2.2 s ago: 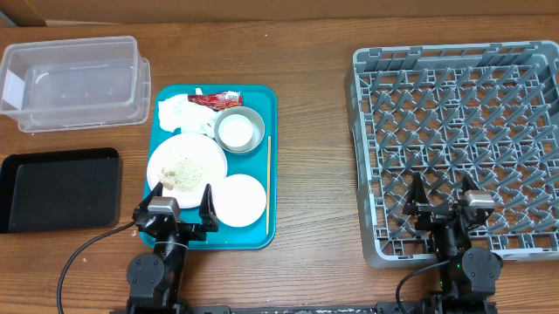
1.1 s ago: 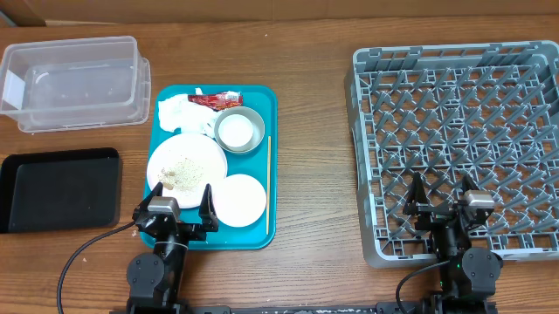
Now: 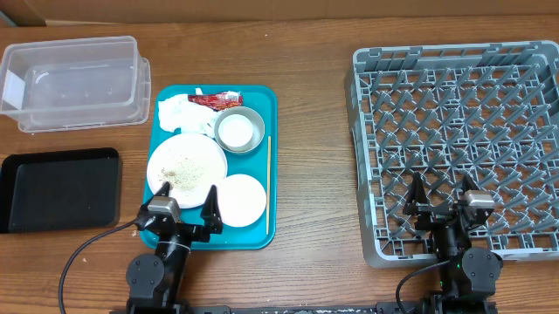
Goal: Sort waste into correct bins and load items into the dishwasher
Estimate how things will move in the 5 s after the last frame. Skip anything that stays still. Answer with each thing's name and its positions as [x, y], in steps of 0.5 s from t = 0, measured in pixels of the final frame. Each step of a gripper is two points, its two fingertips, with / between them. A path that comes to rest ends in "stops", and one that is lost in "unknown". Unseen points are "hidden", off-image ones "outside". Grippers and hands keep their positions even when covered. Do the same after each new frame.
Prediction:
small white plate: [239, 201] [239, 201] [239, 201] [239, 201] [239, 201] [239, 201] [239, 201] [239, 201] [245, 208] [246, 213] [246, 213]
robot's left gripper: [172, 183]/[214, 187] [217, 190]/[241, 203] [214, 200]/[243, 208] [204, 189]/[239, 186] [183, 194]/[223, 180] [204, 190]/[220, 182] [204, 182]/[205, 182] [212, 185]/[212, 185] [224, 189]/[224, 189] [222, 185]/[222, 185] [214, 174]/[242, 163]

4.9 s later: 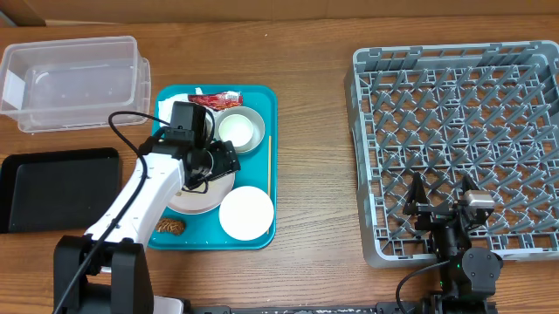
large white plate: [195, 175] [193, 176] [190, 179] [187, 188] [186, 188] [187, 186] [179, 175] [146, 150] [106, 139] [79, 146] [75, 146]
white rice: [193, 181] [191, 181] [189, 184] [187, 194] [187, 195] [187, 192] hidden hidden hidden [81, 167] [74, 176]
robot's left gripper: [210, 174]/[239, 162] [223, 181]/[244, 175] [227, 181]/[233, 180] [227, 182]/[227, 182] [226, 179]/[226, 179] [226, 176]/[227, 176] [218, 170]/[218, 170] [207, 143]/[207, 143] [137, 119]/[137, 119] [106, 112]/[106, 112] [99, 106]/[99, 106]

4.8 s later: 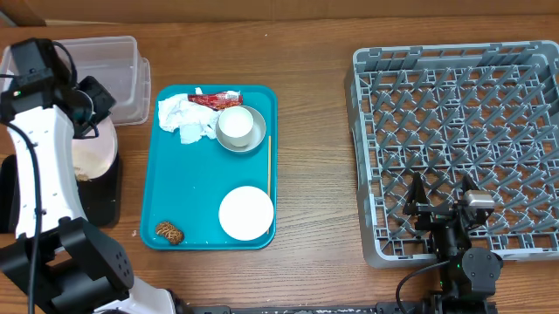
large white plate: [77, 144] [72, 150] [65, 150] [56, 150] [57, 151] [61, 158] [62, 159] [72, 155] [107, 137] [168, 177] [173, 175]
white rice: [74, 170] [75, 184] [74, 189] stops
robot's left gripper: [103, 108]/[103, 108] [84, 116]/[84, 115] [65, 122]/[65, 122] [48, 127]/[48, 127] [51, 132]/[51, 132] [61, 141]/[61, 141] [45, 146]/[45, 146] [51, 144]/[51, 144] [105, 130]/[105, 130] [199, 158]/[199, 158] [208, 157]/[208, 157]

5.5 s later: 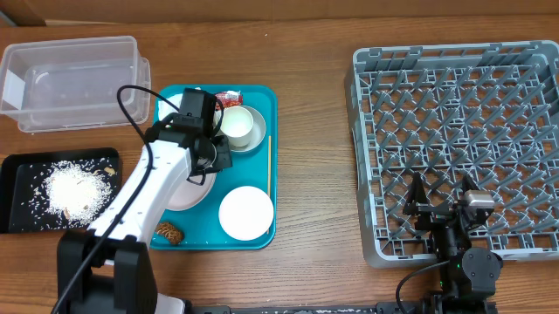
large white plate: [179, 173] [182, 173] [186, 173] [189, 174] stops
brown food piece: [169, 233] [169, 233] [169, 233] [169, 233] [169, 233] [169, 233] [174, 233] [177, 228] [168, 218] [135, 194] [79, 197]
robot's left gripper: [216, 161]/[218, 161] [186, 167]/[230, 157] [131, 204]/[171, 168] [137, 254]/[148, 208] [152, 245]/[157, 217] [160, 235]/[165, 212] [170, 240]/[175, 217] [171, 233]/[174, 221] [162, 219]/[165, 210] [126, 193]/[128, 183] [47, 195]/[45, 181]

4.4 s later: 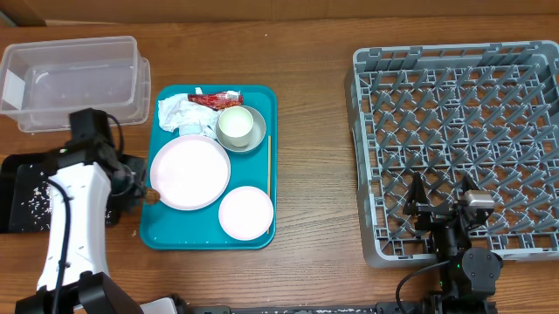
brown food piece: [147, 194] [90, 196] [67, 199] [67, 202] [67, 202] hidden hidden hidden hidden [67, 202] [67, 202]
robot's left gripper: [135, 195]/[138, 185] [62, 196]/[61, 184] [46, 206]/[41, 161] [68, 213]/[68, 163] [83, 241]/[90, 190] [81, 229]/[82, 179] [78, 230]/[88, 181] [119, 169]/[137, 134] [153, 89]/[195, 68] [162, 102]/[195, 76] [180, 119]/[208, 94]

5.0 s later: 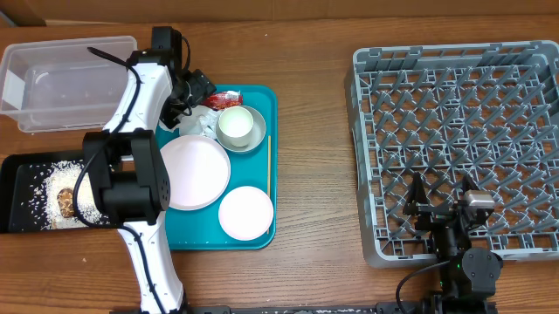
crumpled white napkin: [189, 117] [194, 118] [197, 107] [165, 80] [103, 72] [90, 82] [91, 92] stops
red wrapper: [215, 100] [217, 102] [213, 90] [179, 56] [111, 45] [103, 59] [109, 74] stops
robot's left gripper: [180, 119]/[208, 94] [197, 113]/[206, 104] [198, 94]/[198, 94] [158, 51]/[159, 51] [70, 50]/[70, 50] [44, 85]/[65, 48] [34, 106]/[61, 64] [34, 174]/[52, 116] [56, 227]/[75, 170] [64, 224]/[80, 171] [42, 247]/[37, 196]

